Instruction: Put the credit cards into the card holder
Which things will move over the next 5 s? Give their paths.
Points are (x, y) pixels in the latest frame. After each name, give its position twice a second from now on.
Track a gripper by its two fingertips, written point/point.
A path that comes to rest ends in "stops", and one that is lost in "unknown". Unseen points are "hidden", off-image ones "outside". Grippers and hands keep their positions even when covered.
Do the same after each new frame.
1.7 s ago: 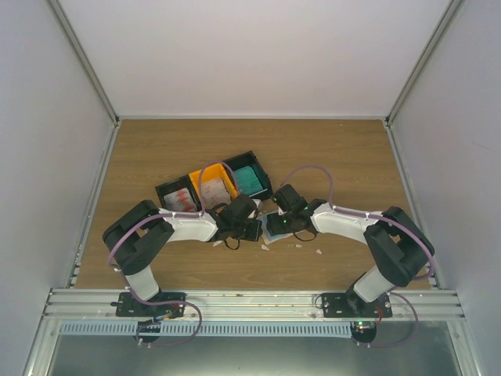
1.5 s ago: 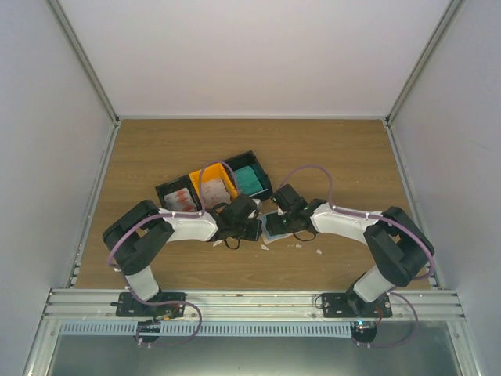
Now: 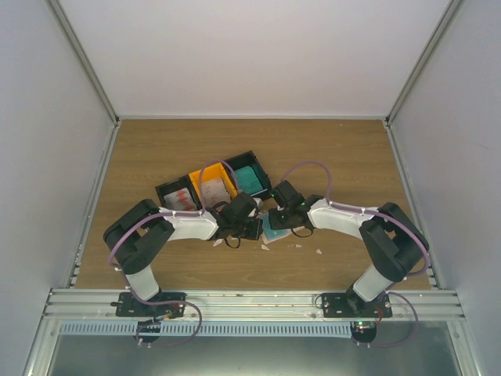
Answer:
robot's left gripper: (261, 231)/(262, 231) (261, 230)/(262, 231) (260, 224)/(266, 225) (258, 225)/(267, 224) (260, 226)/(268, 226) (261, 228)/(268, 227) (265, 227)/(268, 227) (261, 225)/(269, 224) stops
robot's right gripper: (271, 221)/(278, 221) (269, 217)/(279, 216) (276, 218)/(288, 216) (279, 227)/(285, 226) (280, 226)/(284, 225) stops

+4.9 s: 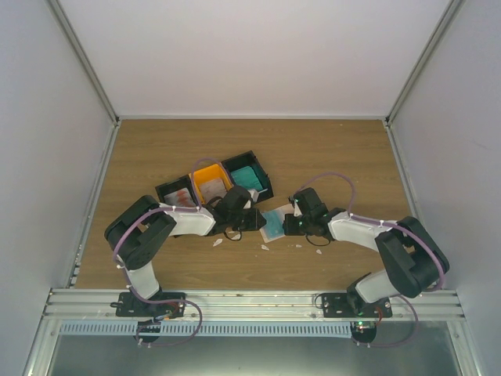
robot's left gripper: (261, 222)/(266, 222) (261, 222)/(267, 222) (266, 221)/(272, 220) (273, 220)/(279, 219) (286, 212)/(297, 211) (282, 209)/(296, 210) (234, 172)/(259, 178) (244, 185)/(263, 194) (254, 185)/(271, 195) (256, 190)/(271, 199) (257, 194)/(269, 201)
robot's right gripper: (284, 226)/(285, 226) (284, 226)/(285, 226) (284, 226)/(285, 226) (285, 227)/(288, 227) (301, 204)/(311, 205) (305, 202)/(317, 204) (292, 199)/(306, 200) (286, 202)/(301, 204) (291, 204)/(305, 208) stops

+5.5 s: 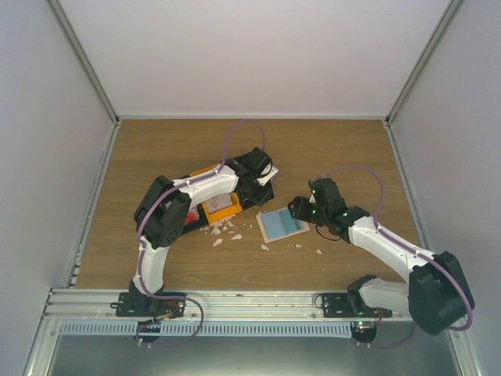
black and orange three-compartment bin: (215, 194) (215, 194) (215, 194) (216, 195) (216, 196) (217, 197) (217, 198) (219, 200) (220, 201) (221, 203) (223, 205)
robot's left gripper: (258, 194)/(268, 201) (259, 191)/(268, 197) (256, 195)/(269, 203) (257, 195)/(268, 203) (258, 196)/(268, 203) (258, 198)/(266, 203) (259, 199)/(265, 203) (260, 201)/(265, 205) (261, 203)/(266, 206) (262, 207)/(267, 210) (264, 208)/(268, 211)

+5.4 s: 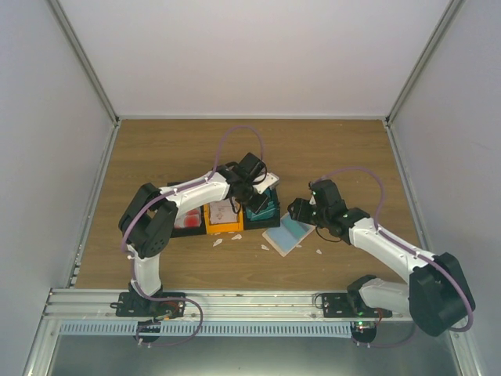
black and orange three-compartment bin: (224, 208) (224, 208) (223, 206) (219, 194) (216, 174) stops
teal credit card: (260, 204) (259, 203) (257, 200) (253, 189) (250, 174) (256, 159) (261, 156) (266, 162) (273, 170) (294, 185) (297, 195)
robot's left gripper: (265, 207)/(267, 208) (263, 199)/(264, 200) (263, 187)/(263, 188) (245, 176)/(246, 176) (236, 168)/(237, 168) (252, 154)/(252, 154) (257, 150)/(257, 150) (257, 155)/(257, 155) (237, 178)/(250, 175) (233, 214)/(255, 210) (244, 239)/(266, 234)
robot's right gripper: (289, 207)/(303, 211) (284, 207)/(298, 210) (274, 214)/(282, 214) (269, 196)/(272, 197) (261, 177)/(274, 178) (273, 167)/(286, 166) (271, 164)/(272, 164) (262, 165)/(262, 165) (274, 175)/(274, 175) (293, 190)/(294, 190) (298, 199)/(298, 199)

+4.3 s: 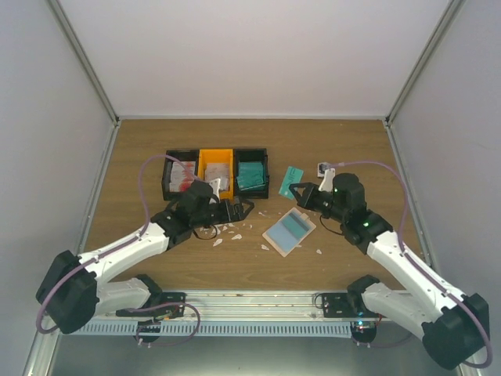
teal credit card: (291, 183) (298, 191) (296, 204) (298, 211) (301, 216) (299, 224) (295, 231) (294, 235) (291, 237) stops
robot's left gripper: (232, 209)/(253, 205) (241, 234)/(264, 230) (242, 240)/(262, 235) (247, 245)/(261, 241) (265, 240)/(272, 237) (266, 223)/(273, 221) (262, 224)/(270, 222) (260, 232)/(267, 231) (261, 233)/(266, 232) stops
robot's right gripper: (291, 187)/(291, 187) (298, 195)/(298, 195) (295, 207)/(296, 207) (293, 215)/(294, 215) (301, 220)/(302, 220) (297, 226)/(298, 226) (294, 231)/(295, 231) (293, 239)/(294, 240) (289, 239)/(289, 239) stops

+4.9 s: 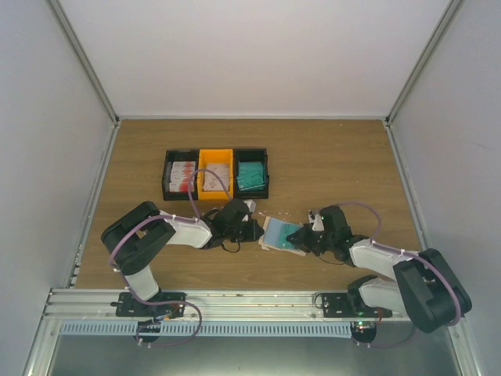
beige card holder with blue sleeves: (285, 236) (285, 236) (290, 237) (294, 237) (295, 237) (302, 238) stops
teal credit card: (289, 236) (287, 235) (292, 236) (296, 237) (296, 237) (303, 237) (302, 237) (298, 236) (295, 235) stops
robot's left gripper: (261, 233)/(264, 232) (261, 233)/(263, 233) (263, 236)/(265, 236) (266, 238)/(268, 238) (268, 240)/(270, 239) (268, 240)/(270, 240) (269, 240)/(271, 240) (273, 239)/(275, 239) (275, 239)/(277, 239) (269, 237)/(273, 237) (262, 230)/(271, 231)
robot's right gripper: (288, 239)/(288, 239) (285, 238)/(285, 238) (288, 236)/(293, 239) (289, 235)/(298, 239) (286, 235)/(296, 240) (292, 234)/(306, 240) (300, 232)/(312, 236) (296, 235)/(306, 239) (287, 233)/(298, 237) (300, 227)/(312, 230) (311, 237)/(326, 241)

